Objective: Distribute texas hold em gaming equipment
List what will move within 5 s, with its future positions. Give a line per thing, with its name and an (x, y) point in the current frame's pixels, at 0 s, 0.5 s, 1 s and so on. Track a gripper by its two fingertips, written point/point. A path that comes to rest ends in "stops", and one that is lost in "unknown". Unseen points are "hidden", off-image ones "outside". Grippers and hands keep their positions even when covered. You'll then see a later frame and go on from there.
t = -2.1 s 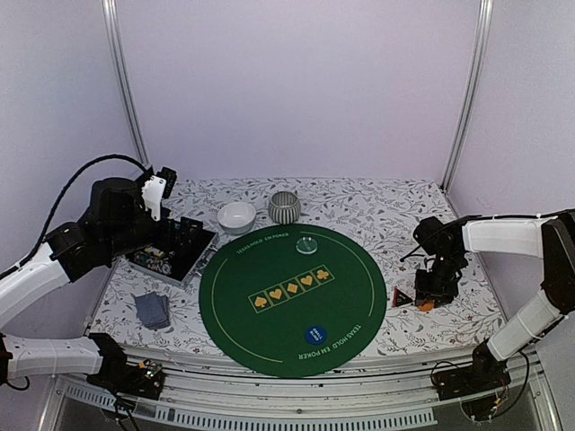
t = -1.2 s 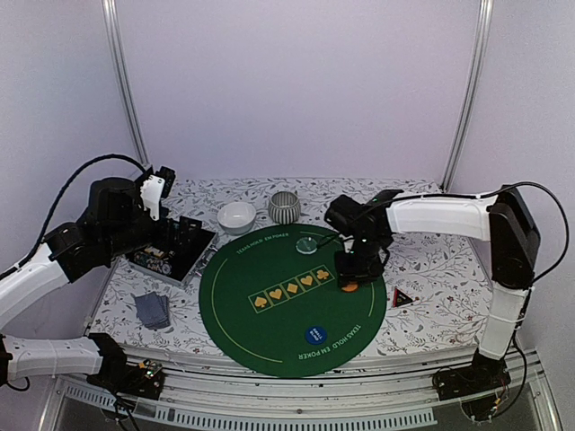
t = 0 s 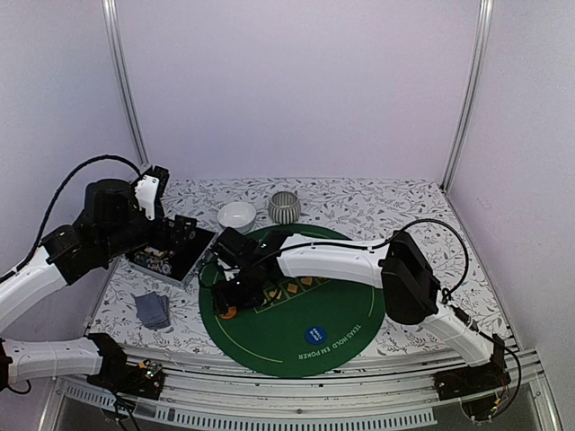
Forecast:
robot's left gripper: (162, 210)/(195, 222) (171, 216)/(202, 228) (213, 266)/(232, 273) (213, 296)/(239, 305) (212, 304)/(237, 313) (207, 302)/(231, 309) (210, 285)/(236, 293) (189, 243)/(220, 247) (161, 243)/(184, 242) (148, 254)/(168, 254) (151, 261)/(167, 262)
robot's right gripper: (214, 313)/(238, 308) (235, 299)/(263, 291) (295, 305)/(323, 296) (304, 309)/(333, 299) (313, 310)/(342, 300) (313, 308)/(343, 298) (315, 296)/(350, 285) (362, 257)/(396, 257) (377, 248)/(408, 248) (375, 259)/(406, 257) (376, 264)/(407, 263)

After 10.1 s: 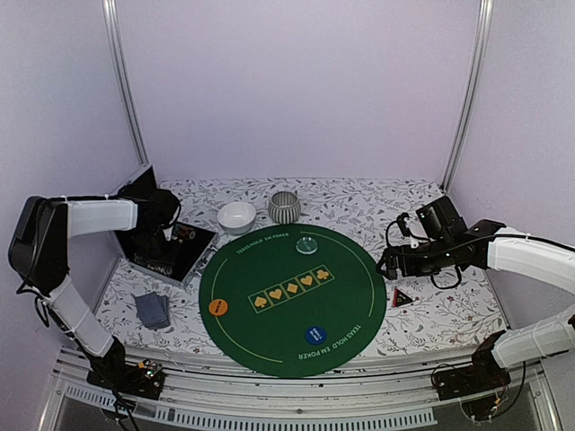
black and white poker chip stack: (158, 265) (158, 265) (158, 265) (158, 265) (158, 265) (158, 265) (158, 265) (158, 265) (158, 265) hidden (243, 234)
robot's left gripper: (159, 263)/(172, 266) (160, 262)/(174, 265) (159, 261)/(175, 264) (156, 262)/(174, 266) (156, 263)/(173, 267) (155, 264)/(172, 267) (165, 263)/(178, 267) (168, 266)/(183, 270) (167, 269)/(174, 271) (161, 233)/(168, 234) (236, 229)/(242, 229)
robot's right gripper: (377, 269)/(407, 267) (376, 270)/(406, 268) (376, 271)/(405, 269) (376, 271)/(405, 269) (375, 272)/(405, 270) (374, 273)/(404, 271) (374, 273)/(404, 271) (374, 273)/(404, 271) (374, 274)/(404, 272) (371, 265)/(400, 262) (287, 257)/(310, 226)

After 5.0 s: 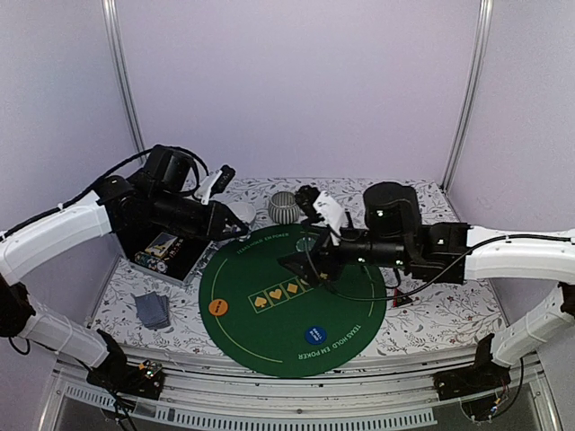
robot's left gripper: (240, 231)/(246, 231) (248, 241)/(254, 241) (245, 243)/(250, 243) (246, 244)/(251, 244) (248, 242)/(253, 243) (250, 244)/(255, 244) (259, 264)/(264, 263) (267, 290)/(272, 290) (268, 305)/(274, 304) (250, 300)/(264, 299) (225, 274)/(242, 274)
robot's right gripper: (278, 261)/(301, 226) (237, 286)/(248, 246) (241, 256)/(261, 220) (236, 249)/(251, 222) (239, 247)/(249, 228) (242, 247)/(250, 231) (253, 268)/(261, 253) (263, 296)/(271, 282) (274, 313)/(280, 300) (289, 318)/(297, 306) (327, 310)/(337, 300)

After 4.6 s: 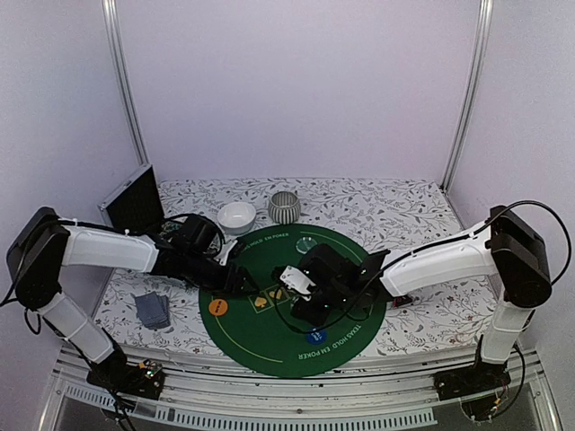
robot's left gripper: (243, 292)/(258, 291) (222, 274)/(239, 273) (218, 274)/(235, 274) (211, 268)/(229, 269) (170, 241)/(200, 242) (141, 251)/(161, 258) (142, 258)/(159, 262) (146, 261)/(161, 264) (149, 261)/(161, 263) stops
robot's right gripper: (294, 312)/(302, 300) (338, 318)/(348, 308) (340, 319)/(350, 309) (333, 322)/(356, 300) (326, 256)/(356, 233) (337, 264)/(366, 239) (338, 269)/(366, 243) stops

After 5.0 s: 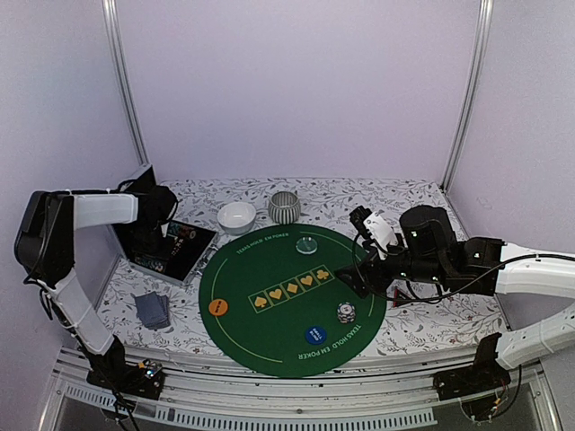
robot's right gripper: (336, 272)/(363, 245) (335, 273)/(362, 246) (334, 277)/(360, 250) (332, 281)/(358, 253) (333, 281)/(358, 253) stops

